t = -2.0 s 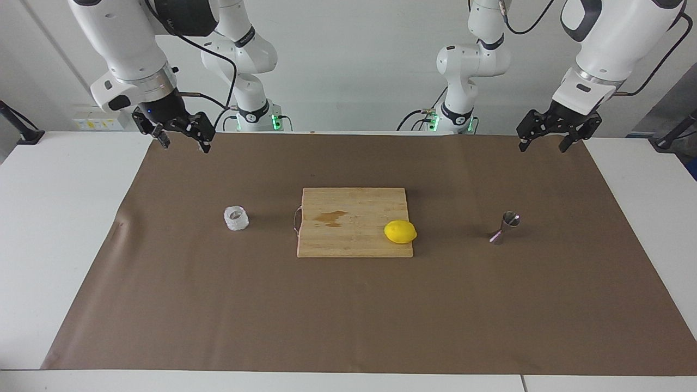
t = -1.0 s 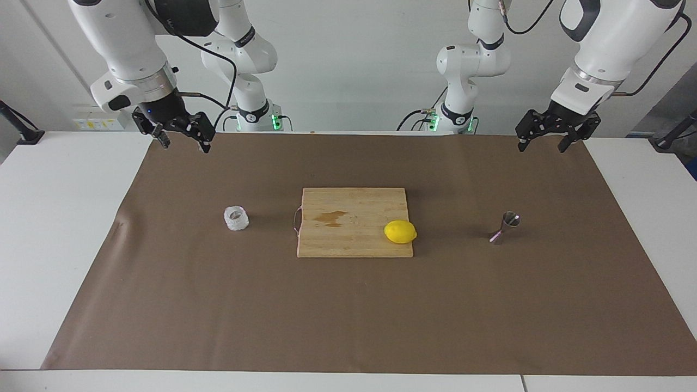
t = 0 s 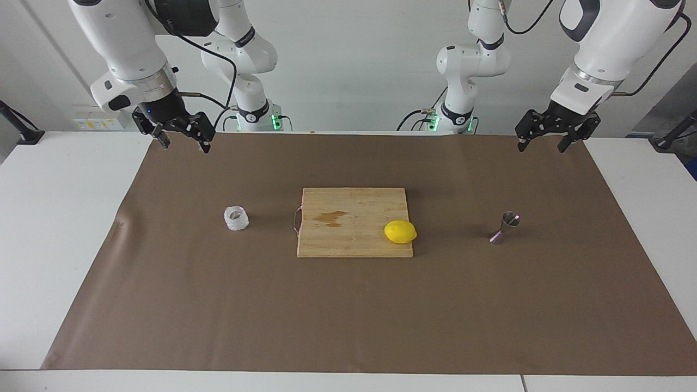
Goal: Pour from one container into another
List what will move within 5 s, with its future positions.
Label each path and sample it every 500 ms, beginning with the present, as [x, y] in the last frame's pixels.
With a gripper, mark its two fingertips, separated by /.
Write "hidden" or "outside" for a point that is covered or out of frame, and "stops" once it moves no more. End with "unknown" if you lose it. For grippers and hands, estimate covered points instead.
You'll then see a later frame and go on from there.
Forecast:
robot's left gripper: [524, 147]/[561, 148] [528, 149]/[561, 144] [537, 165]/[555, 147] [546, 165]/[550, 147] [523, 182]/[523, 162] [517, 191]/[514, 168] [520, 205]/[516, 179] [527, 218]/[520, 191] [531, 227]/[521, 200] [527, 231]/[518, 204] [521, 236]/[513, 209]

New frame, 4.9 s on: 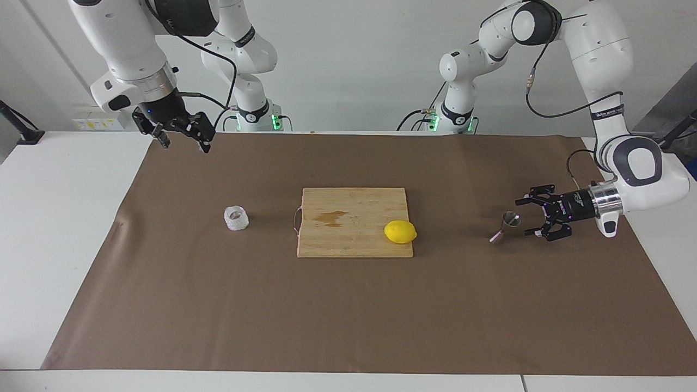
metal jigger: [504, 228] [504, 228] [504, 228] [504, 228] [504, 228] [504, 228] [503, 227] [502, 225] [489, 218] [466, 212] [423, 211]
robot's left gripper: [523, 235]/[515, 208] [519, 237]/[511, 209] [514, 236]/[507, 209] [512, 235]/[505, 209] [511, 233]/[504, 209] [508, 230]/[503, 211] [506, 228]/[502, 214] [505, 227]/[502, 213] [497, 221]/[494, 207] [466, 208]/[464, 192] [420, 208]/[418, 192]

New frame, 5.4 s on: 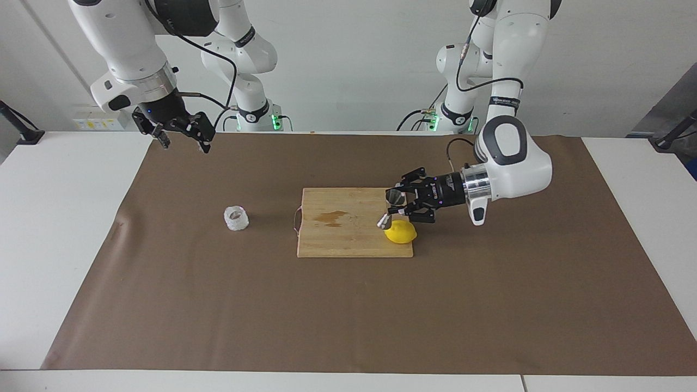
metal jigger: [390, 210] [360, 210] [347, 208] stops
robot's left gripper: [376, 212]/[373, 196] [348, 213]/[345, 198] [343, 210]/[340, 196] [343, 210]/[340, 197] [343, 210]/[341, 197] [345, 213]/[340, 193] [346, 212]/[341, 188] [365, 197]/[362, 171] [401, 196]/[402, 171] [417, 201]/[426, 182] [438, 203]/[458, 195]

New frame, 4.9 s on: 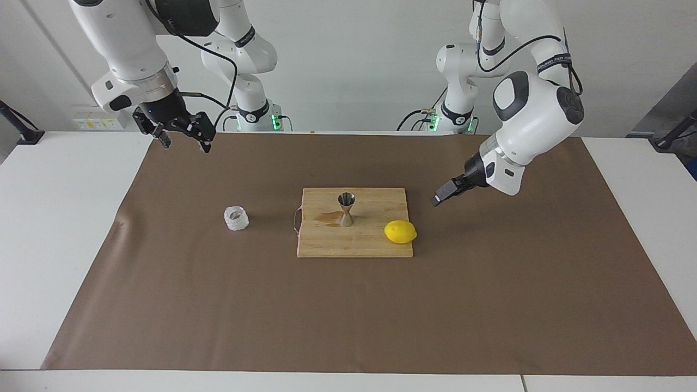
small clear glass cup: [236, 218] [236, 218] [236, 218] [236, 218] [236, 218] [236, 218] [236, 218] [236, 218] [238, 217] [247, 213] [277, 205]
robot's left gripper: [434, 202]/[454, 193] [479, 206]/[508, 202] [512, 185]/[544, 179] [529, 173]/[562, 167] [532, 171]/[566, 164] [537, 172]/[570, 165] [536, 168]/[570, 163] [536, 167]/[570, 163] [534, 165]/[569, 162] [533, 159]/[568, 156] [532, 158]/[568, 155]
robot's right gripper: [169, 145]/[207, 149] [178, 152]/[216, 151] [186, 179]/[219, 163] [205, 207]/[222, 182] [218, 226]/[226, 200] [229, 232]/[234, 206] [233, 234]/[238, 209] [236, 233]/[240, 211] [239, 230]/[242, 216] [250, 225]/[253, 211] [279, 221]/[283, 207]

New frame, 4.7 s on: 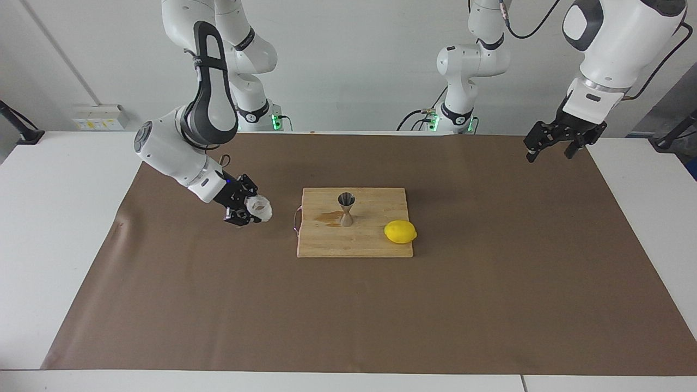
small clear glass cup: [259, 208] [293, 202] [327, 195] [332, 194] [331, 194] [331, 195] stops
robot's right gripper: [261, 221]/[264, 207] [291, 219]/[296, 204] [321, 209]/[326, 195] [325, 208]/[328, 195] [324, 207]/[325, 196] [325, 208]/[323, 197] [329, 208]/[325, 198] [333, 209]/[327, 199] stops

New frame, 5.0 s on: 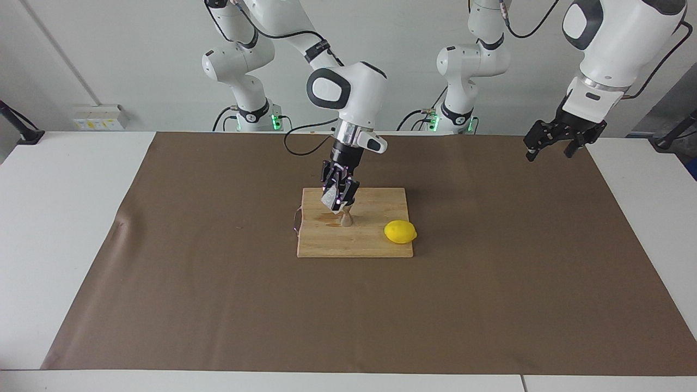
small clear glass cup: [335, 197] [335, 197] [337, 194] [332, 198] [332, 198] [314, 202] [286, 209] [255, 216] [241, 218] stops
robot's right gripper: [335, 211]/[326, 202] [335, 211]/[326, 202] [337, 208]/[330, 199] [330, 210]/[325, 200] [328, 210]/[325, 199] [320, 212]/[317, 200] [288, 222]/[287, 208] [256, 228]/[256, 214] [240, 229]/[240, 215] [239, 230]/[240, 216] [235, 234]/[237, 209]

